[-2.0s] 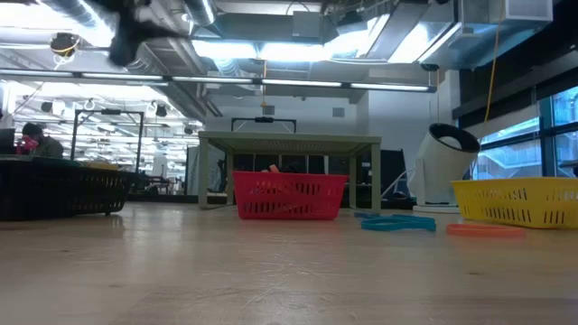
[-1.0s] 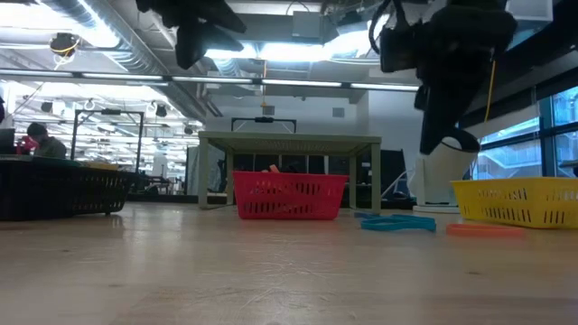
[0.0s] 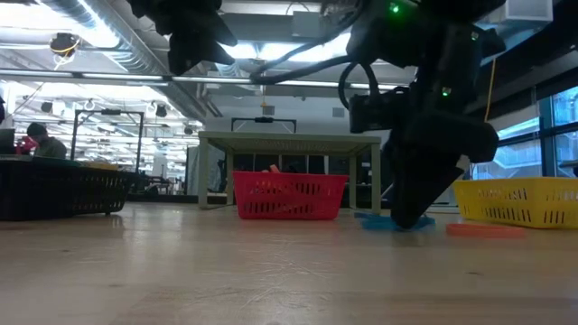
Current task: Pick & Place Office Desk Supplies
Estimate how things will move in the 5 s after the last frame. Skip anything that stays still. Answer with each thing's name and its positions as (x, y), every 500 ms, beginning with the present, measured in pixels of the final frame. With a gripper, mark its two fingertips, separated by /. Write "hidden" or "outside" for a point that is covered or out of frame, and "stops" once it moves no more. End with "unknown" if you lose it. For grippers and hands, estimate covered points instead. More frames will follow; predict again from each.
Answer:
blue rubber band: (398, 223) (404, 221) (365, 138) (322, 119) (297, 142) hidden hidden hidden hidden hidden hidden
robot's right gripper: (404, 239)/(399, 234) (403, 230)/(403, 230) (378, 121)/(378, 121) (315, 123)/(315, 123) (288, 147)/(288, 147) (289, 155)/(289, 155) (283, 151)/(295, 159) (337, 130)/(348, 137) (403, 175)/(410, 176) (410, 203)/(419, 203) (419, 224)/(428, 224)

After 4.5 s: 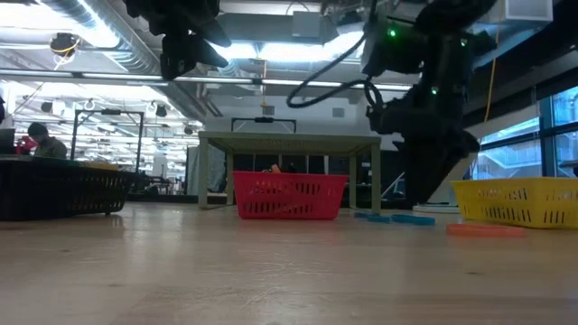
blue rubber band: (413, 219) (416, 219) (420, 219) (421, 220) (422, 220) (423, 220) (429, 220) (433, 218) (431, 207) (414, 175) (347, 145)
robot's right gripper: (410, 203)/(419, 203) (419, 224)/(428, 224) (427, 230)/(428, 230) (413, 188)/(413, 188) (415, 182)/(416, 183) (421, 222)/(432, 220) (422, 235)/(432, 232) (419, 232)/(419, 232) (419, 208)/(419, 208) (406, 156)/(406, 156) (327, 88)/(327, 88)

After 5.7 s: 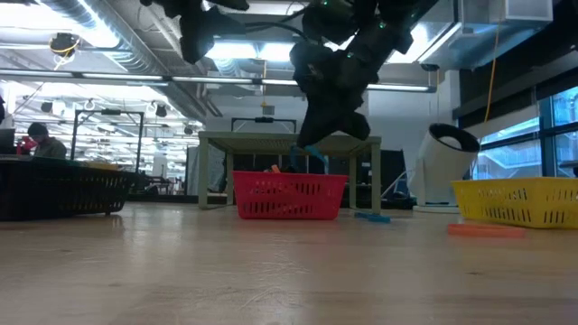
blue rubber band: (309, 162) (305, 167) (296, 171) (285, 175) hidden hidden hidden hidden hidden hidden hidden
blue rubber band: (372, 217) (372, 217) (372, 217) (372, 217) (372, 217) (372, 217) (372, 217) (370, 217) (373, 202) (388, 164) (343, 105)
robot's left gripper: (248, 31)/(248, 12) (249, 29)/(249, 10) (249, 30)/(249, 10) (246, 33)/(246, 14) (242, 38)/(242, 19) (237, 43)/(236, 25) (235, 41)/(235, 21) stops
robot's right gripper: (300, 146)/(300, 146) (295, 153)/(295, 153) (286, 143)/(301, 157) (284, 120)/(297, 131) (335, 145)/(347, 147) (370, 184)/(383, 184) (373, 218)/(388, 218) (383, 228)/(387, 228) (395, 218)/(395, 218) (407, 162)/(407, 162) (357, 107)/(357, 107)

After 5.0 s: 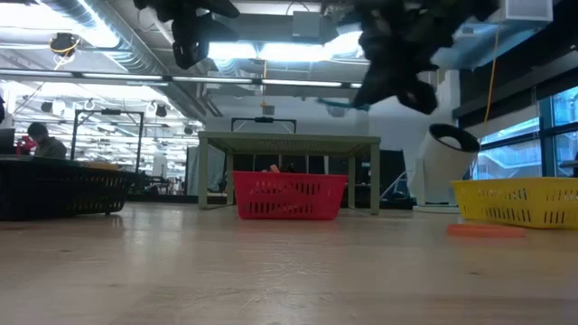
blue rubber band: (343, 105) (294, 141) (290, 150) (294, 154) hidden hidden hidden hidden hidden hidden hidden
orange rubber band: (486, 230) (486, 230) (486, 230) (486, 230) (486, 230) (486, 230) (486, 230) (486, 230) (486, 230) (483, 230) (470, 224)
robot's left gripper: (238, 39)/(238, 19) (250, 11)/outside outside stops
robot's right gripper: (357, 107)/(357, 107) (304, 138)/(304, 138) (301, 153)/(301, 153) (301, 154)/(305, 157) (292, 145)/(308, 158) (320, 136)/(332, 147) (465, 128)/(450, 136) (514, 183)/(485, 187) (514, 229)/(487, 221) (509, 248)/(492, 241) (489, 243)/(489, 243)

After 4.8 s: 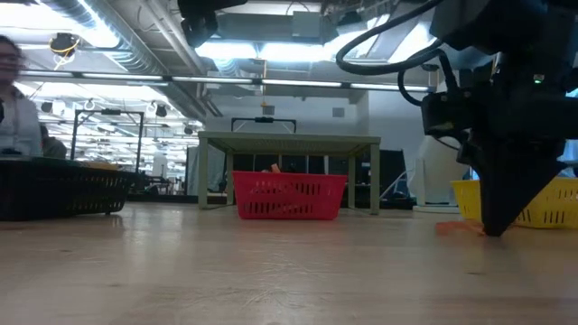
orange rubber band: (473, 227) (466, 218) (389, 132) (326, 126) (292, 152) (285, 162) (286, 170) (287, 174) stops
robot's right gripper: (494, 244)/(492, 243) (484, 225)/(484, 225) (416, 130)/(416, 130) (327, 127)/(327, 127) (290, 151)/(290, 151) (295, 158)/(295, 159) (287, 152)/(300, 163) (329, 103)/(339, 114) (482, 85)/(478, 94) (570, 153)/(551, 159) outside/(564, 178)

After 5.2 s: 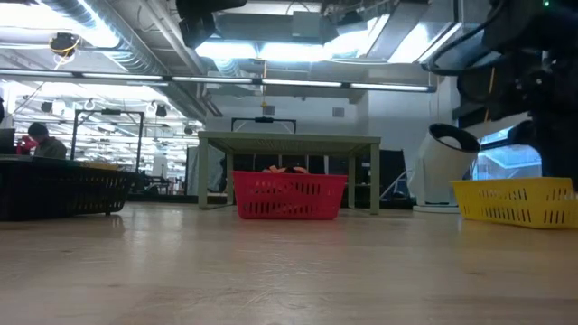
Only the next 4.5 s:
yellow plastic basket: (527, 202) (539, 202) (526, 177) (472, 113) (425, 89) (390, 102) (355, 116) (348, 118) stops
robot's left gripper: (245, 3)/outside (248, 3)/outside (248, 2)/outside (249, 3)/outside (241, 2)/outside (233, 9)/outside (234, 10)/outside (234, 11)/outside (234, 11)/outside (241, 29)/(243, 12)
robot's right gripper: outside/(566, 195) outside (534, 203)/(534, 203) (486, 113)/(486, 113) (400, 95)/(400, 96) (359, 120)/(359, 120) (353, 135)/(353, 135) (353, 135)/(352, 135) (351, 132)/(348, 132) (344, 91)/(343, 96)

